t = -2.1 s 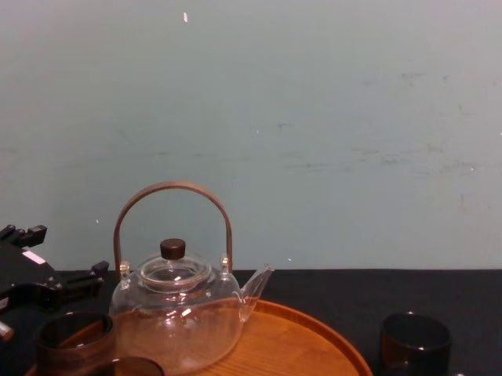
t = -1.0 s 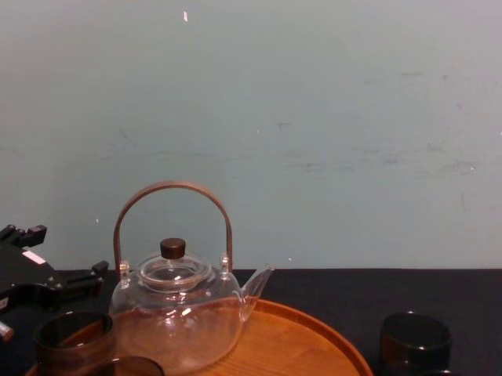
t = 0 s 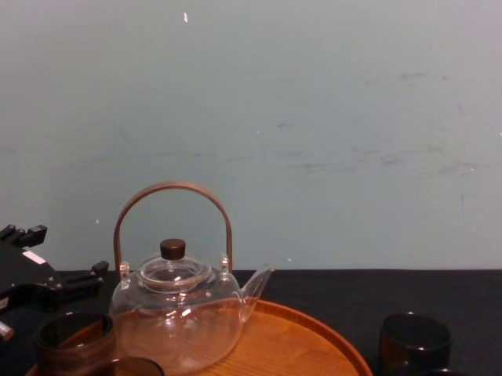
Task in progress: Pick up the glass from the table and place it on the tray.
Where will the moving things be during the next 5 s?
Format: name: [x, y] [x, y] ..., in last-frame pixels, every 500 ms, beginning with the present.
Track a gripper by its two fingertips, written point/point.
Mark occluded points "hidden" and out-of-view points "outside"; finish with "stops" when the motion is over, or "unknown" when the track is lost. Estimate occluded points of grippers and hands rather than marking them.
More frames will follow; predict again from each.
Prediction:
smoky brown glass: [442, 374] [396, 368] [350, 362] [304, 356] [290, 363] [276, 370] [271, 372] stops
right gripper: outside outside outside [273, 374]/[316, 343] [260, 374]/[303, 359] [248, 374]/[290, 374] [240, 374]/[293, 370] [243, 374]/[300, 359] [265, 368]/[321, 321] [320, 371]/[370, 321] [393, 374]/[439, 341]

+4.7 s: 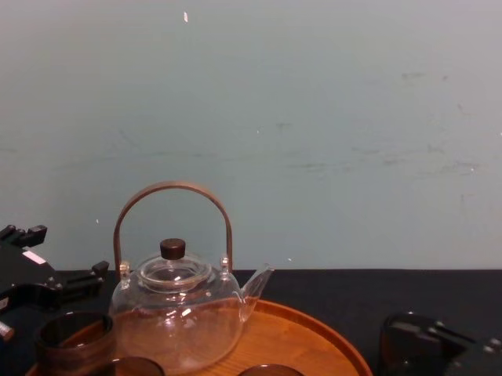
smoky brown glass: [415, 349] [415, 349] [415, 349] [415, 349] [415, 349] [415, 349] [415, 349] [415, 349] [415, 349] [416, 343] [417, 336]
right gripper: [351, 374]/[396, 334] [421, 374]/[468, 345] [420, 367]/[468, 337] [419, 357]/[469, 329] [411, 349]/[463, 322] [397, 351]/[441, 323] [383, 355]/[420, 325] [383, 354]/[427, 328] [384, 354]/[429, 328] [384, 346]/[431, 321] [385, 335]/[433, 313]

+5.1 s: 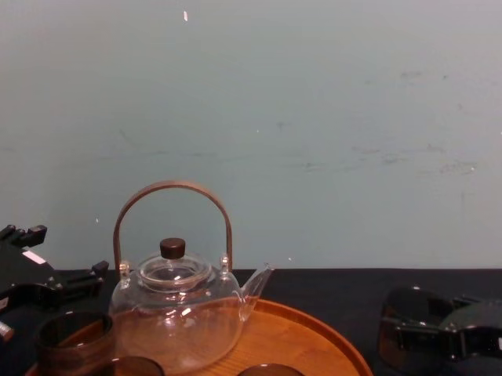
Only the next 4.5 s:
smoky brown glass: [414, 330] [379, 319] [341, 313] [319, 317] [319, 326] [318, 334] [318, 339] stops
right gripper: [384, 329]/[431, 306] [350, 318]/[396, 290] [310, 313]/[356, 284] [289, 317]/[336, 290] [289, 317]/[338, 289] [289, 317]/[339, 288] [313, 310]/[364, 281] [374, 291]/[425, 264] [435, 272]/[485, 248] [453, 282]/[500, 257]

